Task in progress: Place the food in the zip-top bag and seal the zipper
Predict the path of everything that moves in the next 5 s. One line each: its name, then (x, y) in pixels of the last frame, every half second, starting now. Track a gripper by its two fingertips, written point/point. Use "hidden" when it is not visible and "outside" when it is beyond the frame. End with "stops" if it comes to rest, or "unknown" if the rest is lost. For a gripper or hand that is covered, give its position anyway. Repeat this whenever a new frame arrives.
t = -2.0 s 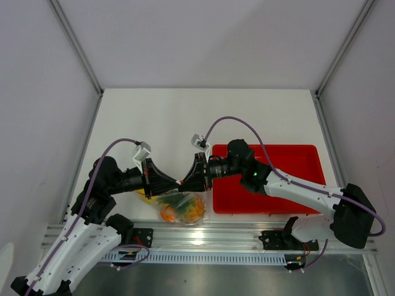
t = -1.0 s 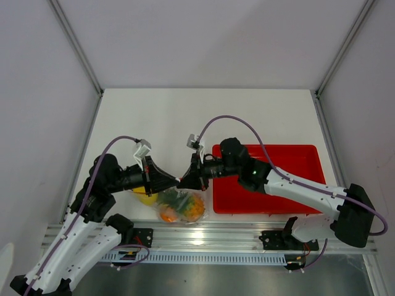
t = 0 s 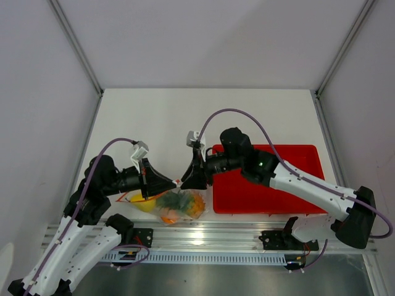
clear zip-top bag with orange zipper: (168, 200) (172, 204) (175, 205) (173, 204) (167, 200) (163, 200) (162, 202) (162, 203) (162, 204) (164, 205) (167, 202)
toy pineapple: (186, 203) (187, 207) (187, 211) (187, 208) (184, 202) (181, 201) (181, 202) (181, 202) (181, 203) (182, 208) (183, 207)
yellow toy pear: (143, 202) (146, 198) (150, 197) (149, 196) (143, 202) (141, 205) (141, 208) (141, 208) (141, 209) (141, 206) (144, 202)
robot's left gripper: (176, 184)/(176, 184) (176, 186)/(176, 186) (177, 187)/(177, 187) (175, 183)/(175, 183) (171, 179)/(171, 179) (168, 178)/(168, 178) (166, 181)/(166, 181) (167, 182)/(167, 182) (168, 183)/(168, 183) (168, 182)/(168, 182) (166, 179)/(166, 179)
robot's right gripper: (181, 187)/(181, 181) (179, 196)/(179, 193) (177, 198)/(177, 196) (175, 190)/(175, 190) (171, 179)/(171, 179) (174, 175)/(174, 175) (173, 187)/(178, 173) (167, 199)/(170, 179) (164, 193)/(164, 185) (164, 191)/(164, 191) (169, 181)/(169, 181)

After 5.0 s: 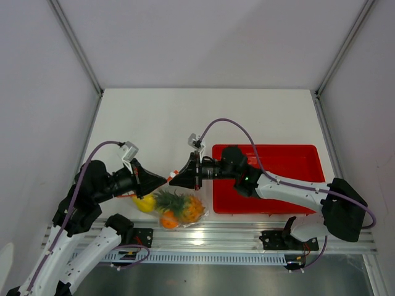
clear zip-top bag with orange zipper: (167, 202) (169, 202) (168, 202) (167, 201) (165, 201) (165, 201) (165, 201) (165, 201) (169, 201) (180, 200) (179, 199)
toy pineapple: (183, 207) (185, 207) (184, 207) (183, 206) (182, 205) (181, 206) (181, 206) (181, 206) (185, 205) (197, 202) (196, 202)
yellow toy pear: (144, 202) (146, 204) (145, 205) (143, 205) (142, 205) (142, 205) (142, 205) (142, 205) (146, 205) (159, 208) (158, 205)
toy orange: (169, 220) (174, 220) (173, 220) (172, 220) (171, 220) (170, 220) (170, 220) (171, 220) (176, 219) (193, 219) (191, 218)
yellow-green toy lemon: (161, 209) (165, 210) (164, 210) (163, 210) (161, 210) (160, 210) (160, 210) (161, 210) (165, 210) (180, 210) (179, 209)
robot's left gripper: (166, 179)/(166, 179) (163, 173)/(169, 180) (170, 173)/(173, 176) stops
robot's right gripper: (169, 182)/(169, 182) (168, 185)/(168, 185) (167, 187)/(167, 187) (165, 183)/(165, 183) (164, 183)/(164, 183) (164, 183)/(164, 183) (164, 183)/(164, 183) (164, 184)/(164, 184) (166, 181)/(166, 181) (172, 175)/(172, 175) (172, 174)/(172, 174)

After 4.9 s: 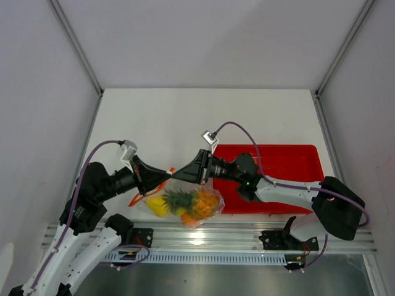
clear zip-top bag with orange zipper: (179, 199) (181, 199) (184, 189) (162, 198) (156, 199) (159, 199) (160, 199) (160, 199) (161, 198) (165, 196) (168, 193)
toy pineapple: (196, 202) (197, 202) (201, 190) (179, 197) (175, 197) (176, 198) (177, 198) (178, 198) (178, 197) (179, 195) (180, 193)
yellow toy pear: (157, 205) (160, 205) (162, 198) (142, 208) (138, 209) (139, 209) (140, 209) (140, 209) (141, 208) (145, 205) (149, 202)
toy orange: (191, 218) (192, 218) (196, 204) (170, 214) (164, 212) stops
yellow-green toy lemon: (179, 209) (181, 208) (183, 197) (160, 207) (154, 207) (155, 207) (156, 208) (156, 208) (157, 207) (158, 204) (160, 201)
robot's left gripper: (170, 174)/(170, 174) (170, 175)/(170, 175) (168, 179)/(168, 179) (160, 180)/(160, 180) (161, 182)/(161, 182) (163, 184)/(163, 184) (165, 184)/(165, 184) (165, 183)/(165, 183) (166, 183)/(166, 183) (164, 182)/(164, 182) (159, 184)/(159, 184)
robot's right gripper: (172, 174)/(172, 174) (175, 170)/(175, 170) (178, 165)/(178, 165) (168, 173)/(168, 173) (172, 182)/(174, 175) (175, 177)/(174, 169) (172, 180)/(170, 174) (168, 181)/(167, 178) (167, 180)/(167, 180) (174, 172)/(174, 172) (188, 165)/(188, 165)

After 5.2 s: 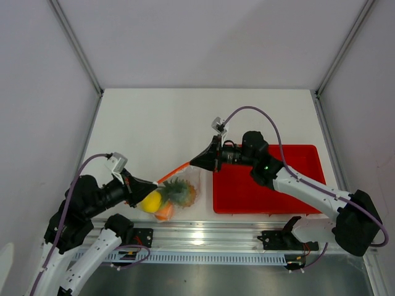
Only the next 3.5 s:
clear zip-top bag with orange zipper: (169, 192) (174, 187) (173, 183) (171, 180) (171, 163) (176, 139) stops
toy pineapple: (181, 192) (184, 188) (185, 187) (184, 187) (185, 172) (187, 147) (188, 143) (188, 143)
yellow toy pear: (151, 201) (155, 194) (154, 187) (151, 181) (152, 161) (160, 137) (162, 134) (162, 134)
toy orange: (164, 211) (167, 206) (168, 204) (168, 203) (168, 188) (170, 162) (170, 157) (170, 157)
yellow-green toy lemon: (160, 200) (164, 196) (165, 192) (164, 188) (165, 173) (169, 149) (169, 144) (169, 144)
robot's left gripper: (156, 184)/(156, 184) (144, 186)/(144, 186) (135, 187)/(135, 187) (123, 182)/(141, 184) (121, 173)/(139, 176) (131, 177)/(147, 181) (141, 175)/(157, 177) (164, 173)/(176, 174)
robot's right gripper: (191, 161)/(191, 161) (196, 153)/(196, 153) (196, 153)/(196, 153) (192, 154)/(192, 154) (183, 129)/(183, 129) (194, 111)/(195, 112) (192, 109)/(208, 111) (218, 149)/(239, 149)

